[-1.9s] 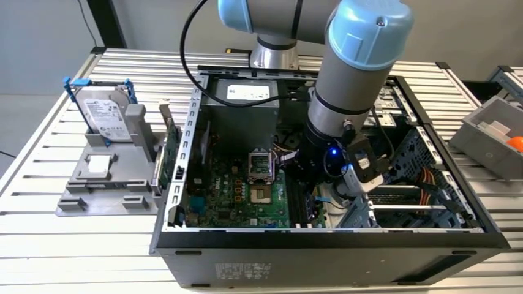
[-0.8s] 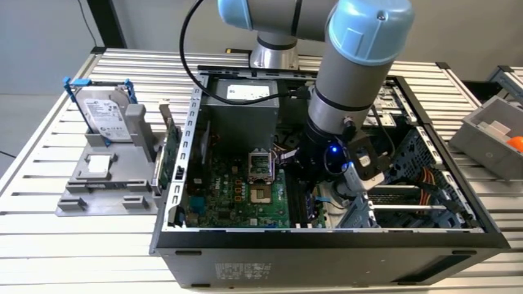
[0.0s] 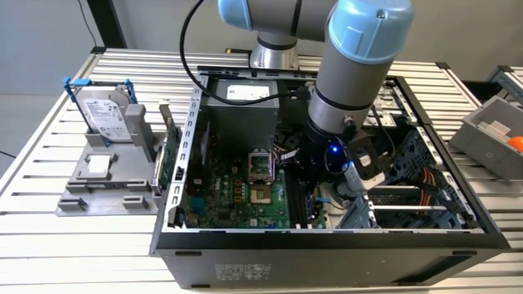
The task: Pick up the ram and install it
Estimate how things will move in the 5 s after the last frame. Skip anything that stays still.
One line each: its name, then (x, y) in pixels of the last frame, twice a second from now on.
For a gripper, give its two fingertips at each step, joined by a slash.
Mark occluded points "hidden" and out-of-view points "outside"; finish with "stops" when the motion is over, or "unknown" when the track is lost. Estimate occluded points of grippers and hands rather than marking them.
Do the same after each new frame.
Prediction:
gripper: (308, 190)/(308, 190) (308, 190)/(308, 190) (309, 186)/(309, 186) (311, 181)/(311, 181) (313, 175)/(313, 175) (315, 176)/(315, 176) (317, 183)/(317, 183) (318, 188)/(318, 188) (313, 185)/(313, 185) (309, 180)/(309, 180) (308, 179)/(308, 179)

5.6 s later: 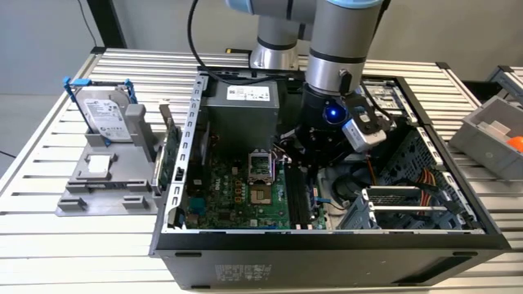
gripper: (310, 181)/(310, 181) (312, 183)/(312, 183) (312, 185)/(312, 185) (311, 187)/(311, 187) (310, 189)/(310, 189) (310, 190)/(310, 190) stops

